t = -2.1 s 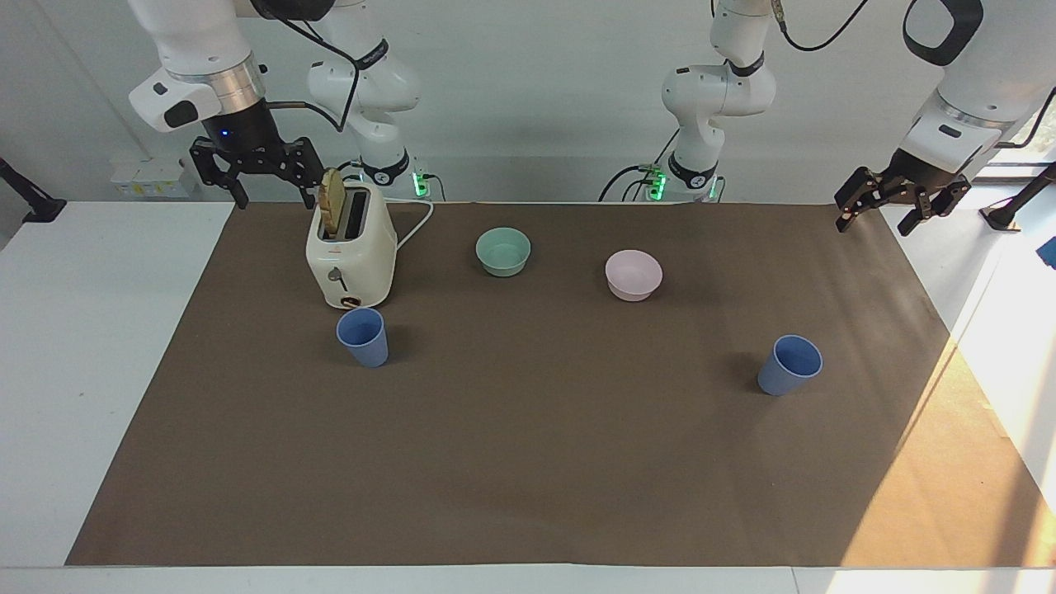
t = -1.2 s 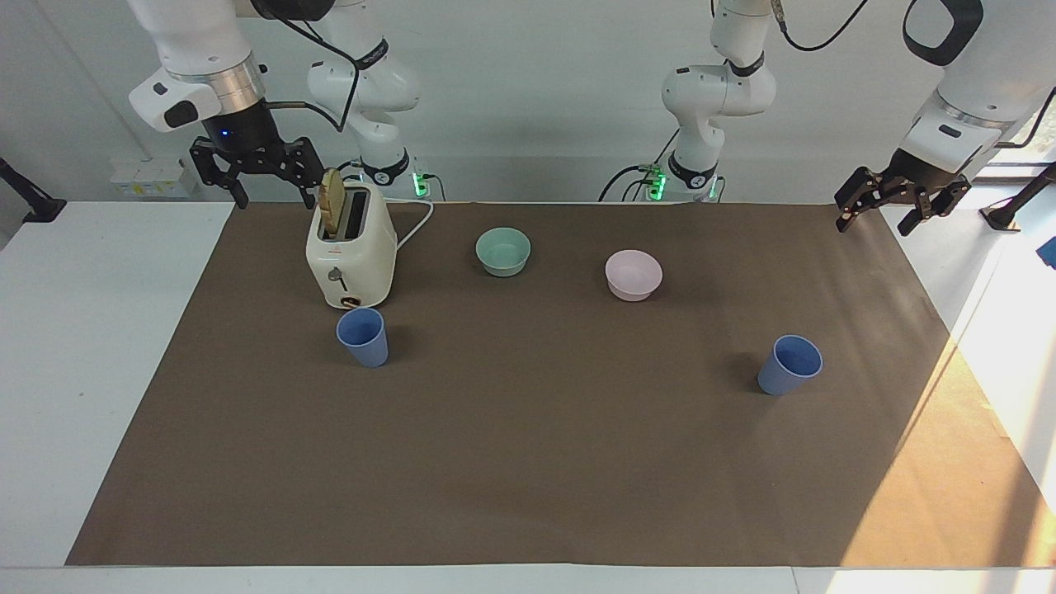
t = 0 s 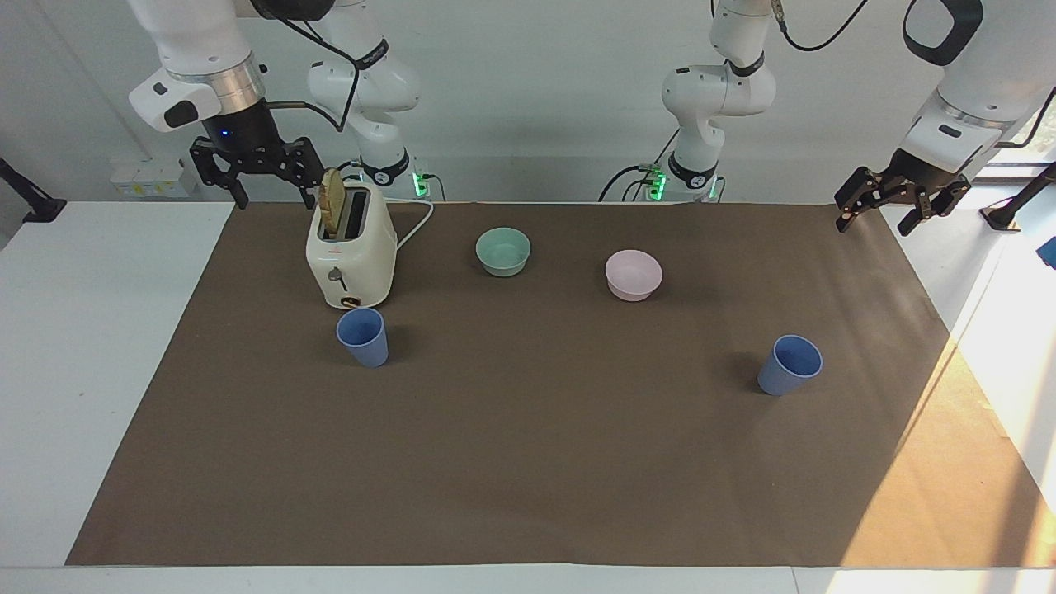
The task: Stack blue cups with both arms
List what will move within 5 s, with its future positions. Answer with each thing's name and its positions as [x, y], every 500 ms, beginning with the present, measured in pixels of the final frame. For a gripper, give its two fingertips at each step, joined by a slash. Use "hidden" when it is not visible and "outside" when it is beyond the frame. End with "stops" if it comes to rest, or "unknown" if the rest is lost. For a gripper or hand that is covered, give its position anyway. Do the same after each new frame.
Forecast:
robot's left gripper: [845, 228]/[903, 230] [845, 228]/[903, 230] [845, 228]/[903, 230] [845, 228]/[903, 230] [845, 228]/[903, 230] [842, 228]/[901, 231] [846, 248]/[905, 250] [830, 294]/[887, 297] [815, 330]/[869, 335] [818, 349]/[866, 352] [808, 360]/[849, 363]

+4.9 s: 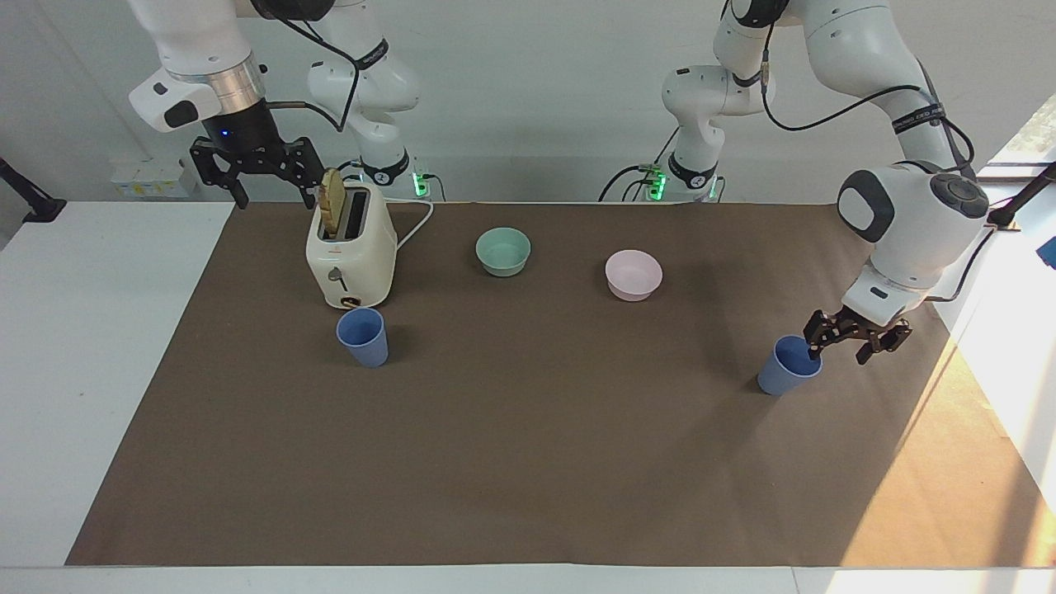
blue cup: [790, 365] [790, 365] [778, 364] [722, 362] [643, 348] [574, 335] [551, 335] stops
robot's left gripper: [812, 358]/[854, 362] [799, 370]/[814, 371] [805, 371]/[808, 371] [705, 363]/[708, 363] [620, 344]/[622, 344] [565, 344]/[571, 344] [571, 339]/[614, 340] [674, 289]/[725, 291] [785, 264]/[840, 270] [839, 251]/[896, 254] [844, 248]/[902, 251]
robot's right gripper: [246, 204]/[308, 204] [246, 204]/[308, 204] [248, 204]/[310, 204] [249, 204]/[311, 204] [249, 204]/[311, 204] [249, 204]/[311, 204] [250, 205]/[311, 206] [268, 240]/[325, 240] [296, 296]/[346, 295] [311, 332]/[357, 331] [334, 341]/[359, 339]

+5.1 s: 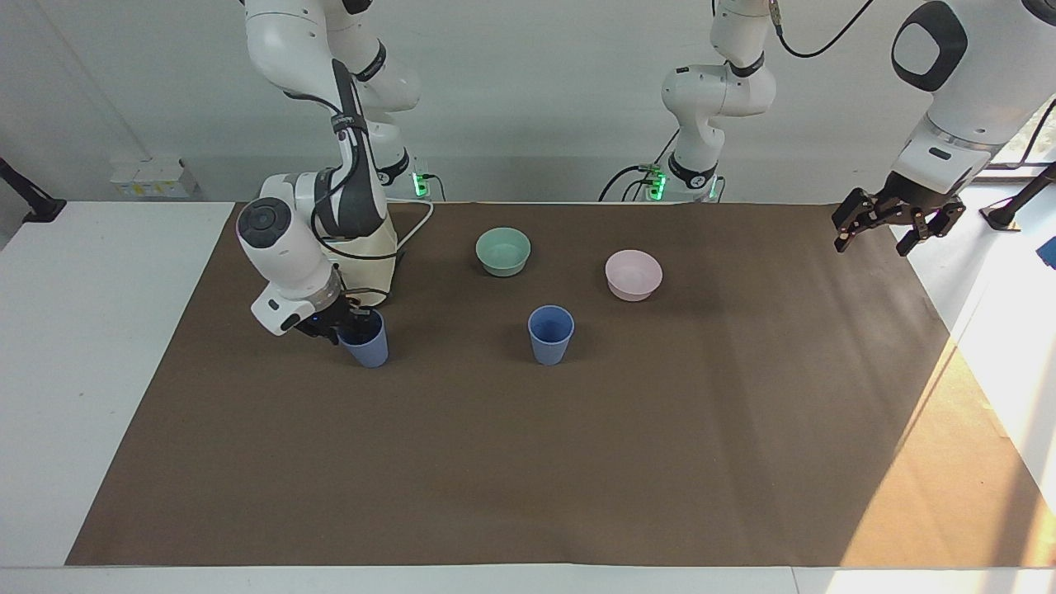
blue cup: [363, 337] [364, 338] [361, 326] [444, 304] [524, 290] [553, 297] [550, 301] [550, 311] [551, 324] stops
robot's right gripper: [339, 341]/[359, 340] [334, 336]/[336, 336] [351, 321]/[353, 321] [461, 296]/[463, 296] [518, 276]/[520, 276] [531, 297]/[533, 297] [526, 301]/[528, 301] [529, 305]/[531, 305] [509, 305]/[545, 304] [433, 285]/[487, 288] [325, 232]/[387, 231]

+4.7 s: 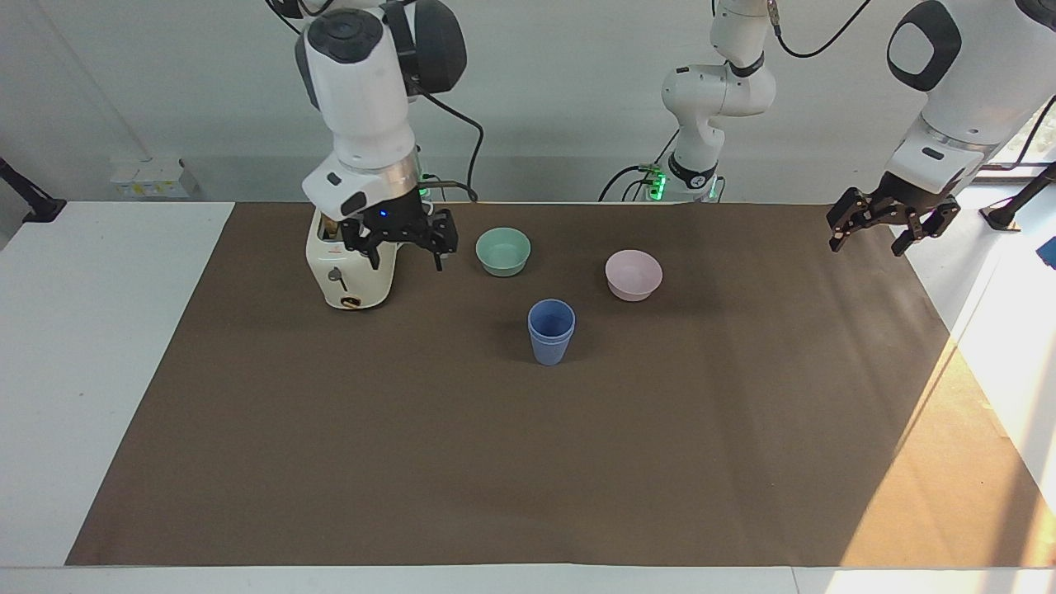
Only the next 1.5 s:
robot's right gripper: [380, 265]/[438, 267] [279, 219]/[343, 218] [254, 211]/[317, 212] [249, 219]/[310, 220]

